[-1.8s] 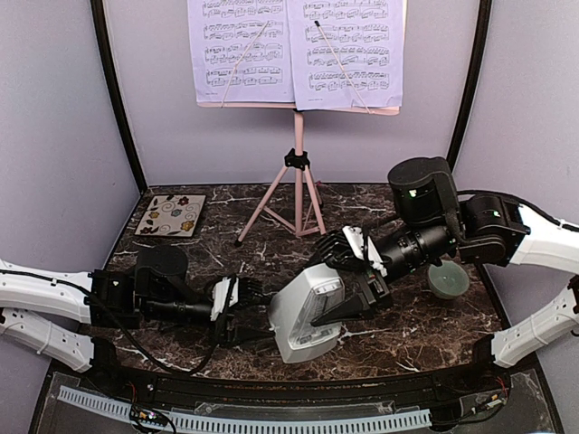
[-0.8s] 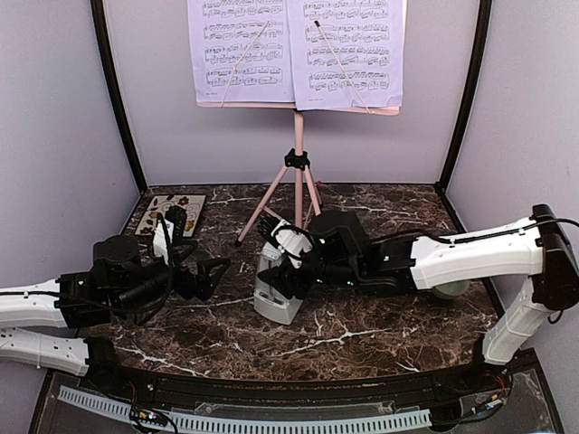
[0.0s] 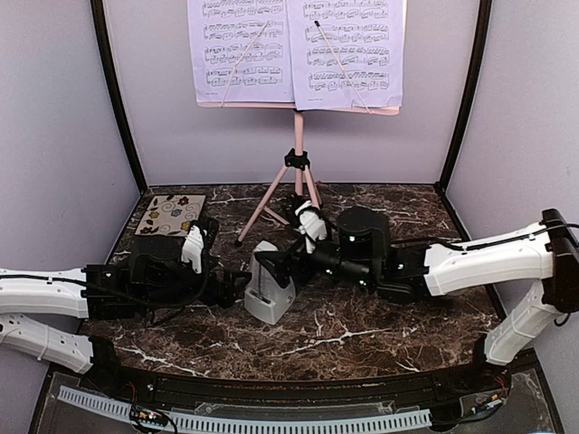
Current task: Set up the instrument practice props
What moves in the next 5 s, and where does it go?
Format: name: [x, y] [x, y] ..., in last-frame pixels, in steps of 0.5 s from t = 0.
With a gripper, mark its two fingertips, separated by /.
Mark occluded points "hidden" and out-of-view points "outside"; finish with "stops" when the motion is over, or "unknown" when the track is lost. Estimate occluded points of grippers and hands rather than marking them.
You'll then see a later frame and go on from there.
white metronome: [270, 286] [270, 286] [270, 286] [272, 278] [274, 270] [275, 266] [275, 266] [278, 263] [283, 254] [283, 265] [278, 284]
clear plastic metronome cover: [260, 280] [260, 280] [260, 280] [259, 274] [259, 268] [259, 266] [259, 266] [261, 266] [266, 262] [267, 268] [267, 282]
robot's left gripper: [219, 261]/[250, 276] [243, 257]/[277, 272] [253, 259]/[284, 270] [259, 260]/[282, 270] [259, 242]/[284, 255] [258, 239]/[284, 253] [259, 239]/[284, 253] [260, 239]/[285, 257] [266, 232]/[288, 259] [267, 238]/[289, 261] [266, 266]/[289, 282]
robot's right gripper: [257, 255]/[286, 228] [314, 269]/[342, 257] [321, 275]/[347, 269] [319, 283]/[339, 280] [300, 282]/[310, 281] [292, 284]/[302, 281] [297, 273]/[299, 273] [302, 271]/[303, 271] [310, 261]/[310, 262] [323, 258]/[324, 266] [336, 259]/[346, 265]

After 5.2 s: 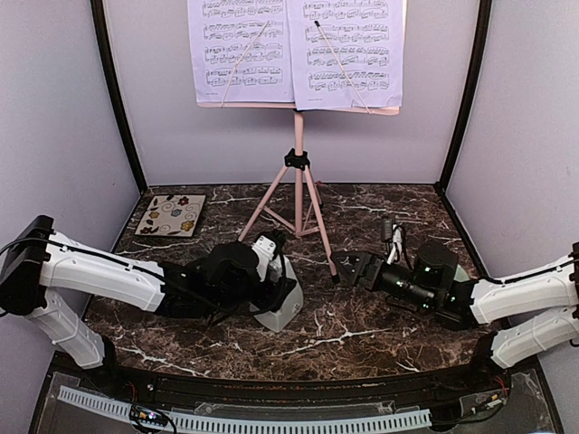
white metronome: [276, 292] [276, 292] [276, 292] [276, 292] [276, 292] [276, 292] [275, 292] [274, 293] [269, 297] stops
clear plastic metronome cover: [267, 288] [267, 288] [267, 288] [267, 288] [267, 288] [267, 288] [266, 288] [263, 288] [258, 292] stops
robot's left gripper: [270, 267]/[293, 282] [265, 256]/[299, 272] [244, 262]/[268, 281] [261, 261]/[280, 279] [262, 249]/[279, 263] [261, 252]/[280, 267] [263, 255]/[277, 266] [257, 258]/[270, 270] [251, 262]/[263, 274] stops
robot's right gripper: [332, 255]/[350, 257] [316, 247]/[340, 244] [285, 241]/[310, 238] [275, 249]/[296, 247] [273, 249]/[292, 247] [274, 250]/[293, 248] [274, 250]/[292, 247] [269, 252]/[287, 248] [266, 256]/[283, 251] [291, 292]/[313, 284] [277, 256]/[298, 250]

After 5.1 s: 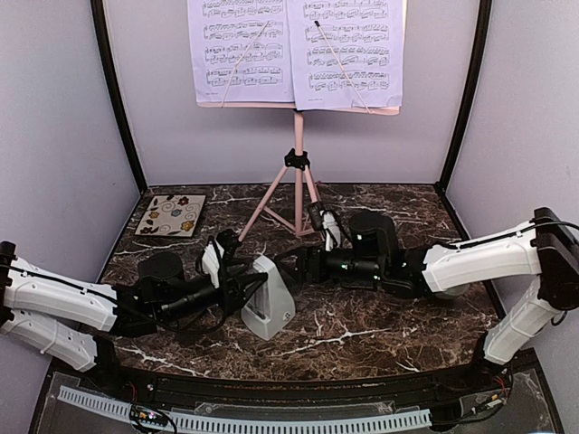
clear plastic metronome cover: [257, 294] [258, 294] [259, 294] [260, 294] [242, 282] [211, 264] [200, 280] [200, 287] [200, 288] [200, 288] hidden
robot's left gripper: [255, 264]/[266, 276] [256, 264]/[267, 277] [257, 264]/[269, 277] [258, 265]/[269, 279] [245, 264]/[256, 280] [198, 232]/[212, 236] [196, 252]/[210, 255] [200, 260]/[213, 262] [195, 258]/[213, 262] [226, 304]/[236, 309] [247, 309]/[255, 313]
robot's right gripper: [275, 260]/[296, 254] [271, 257]/[292, 255] [263, 261]/[281, 261] [266, 263]/[280, 263] [267, 260]/[279, 259] [261, 255]/[277, 252] [258, 255]/[278, 247] [282, 247]/[304, 238] [305, 294]/[319, 289] [293, 309]/[303, 306] [289, 288]/[300, 285]

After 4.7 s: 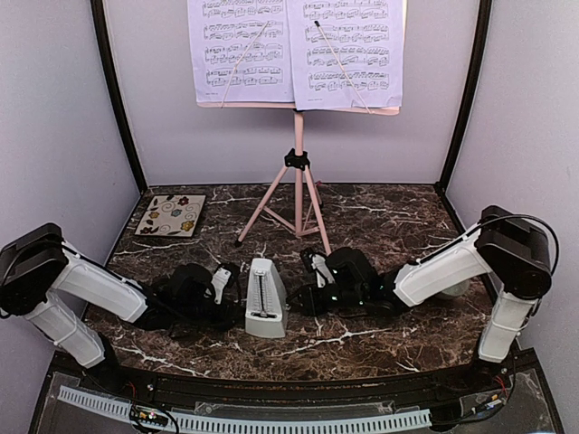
white metronome: [266, 300] [276, 295] [278, 293] stops
robot's left gripper: [240, 310]/[248, 314] [245, 304]/[254, 309] [247, 287]/[258, 291] [248, 286]/[258, 290] [248, 286]/[258, 290] [248, 286]/[258, 290] [250, 285]/[260, 289] [245, 281]/[260, 287] [236, 274]/[253, 280] [207, 256]/[225, 258] [171, 208]/[201, 205]
robot's right gripper: [288, 300]/[298, 297] [292, 282]/[308, 278] [284, 284]/[308, 270] [276, 278]/[298, 267] [279, 280]/[301, 270] [276, 276]/[296, 267] [278, 282]/[303, 270] [271, 279]/[302, 264] [300, 270]/[334, 259] [352, 247]/[384, 242] [382, 213]/[411, 211]

